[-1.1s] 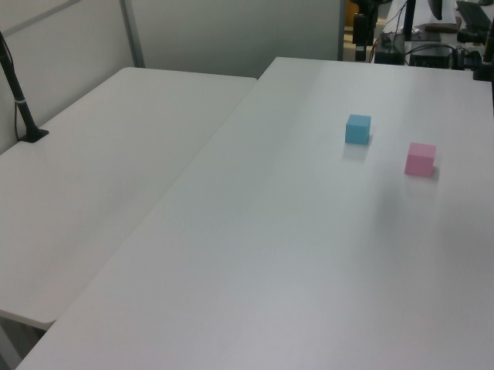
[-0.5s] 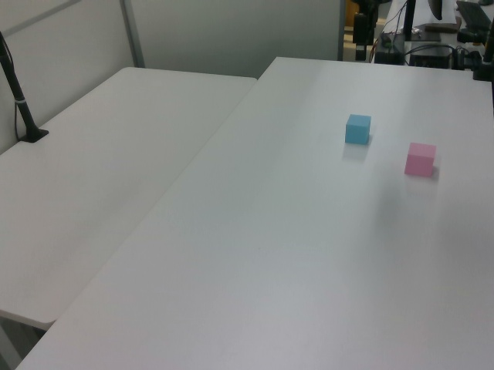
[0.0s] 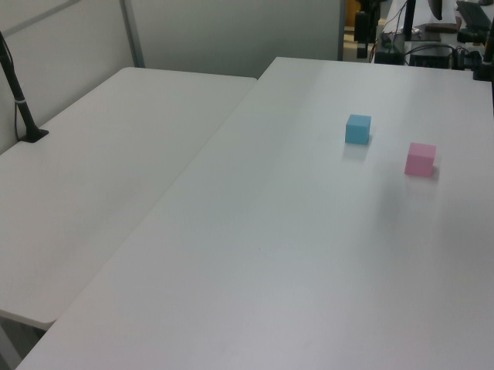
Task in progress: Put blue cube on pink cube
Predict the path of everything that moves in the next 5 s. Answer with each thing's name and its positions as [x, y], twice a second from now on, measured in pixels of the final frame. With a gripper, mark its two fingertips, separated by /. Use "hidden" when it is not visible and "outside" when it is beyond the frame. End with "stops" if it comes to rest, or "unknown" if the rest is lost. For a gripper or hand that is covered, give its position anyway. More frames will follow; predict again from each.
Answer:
blue cube: [358, 129] [358, 129] [358, 129] [358, 129] [358, 129] [358, 129] [358, 129] [358, 129] [356, 115] [355, 76] [361, 60]
gripper: [370, 45]/[362, 59] [383, 33]/[375, 46] [382, 34]/[374, 47] [380, 38]/[372, 51] [375, 54]/[367, 68] [367, 95]/[360, 109] [366, 113]/[359, 128] [362, 125]/[357, 138] [358, 120]/[354, 131] [358, 65]/[353, 74] [360, 61]/[356, 70]

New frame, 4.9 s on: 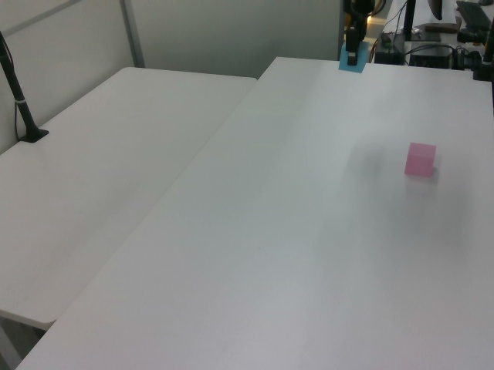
blue cube: [354, 57] [392, 70] [420, 75] [423, 99] [421, 124] [420, 136] [420, 139] stops
gripper: [357, 57]/[353, 66] [392, 71]/[390, 81] [423, 75]/[421, 85] [423, 108]/[420, 119] [424, 128]/[422, 140] [421, 136]/[419, 148] [422, 136]/[419, 148] [428, 128]/[424, 146] [433, 64]/[428, 81] [406, 28]/[401, 43] [372, 48]/[364, 64]

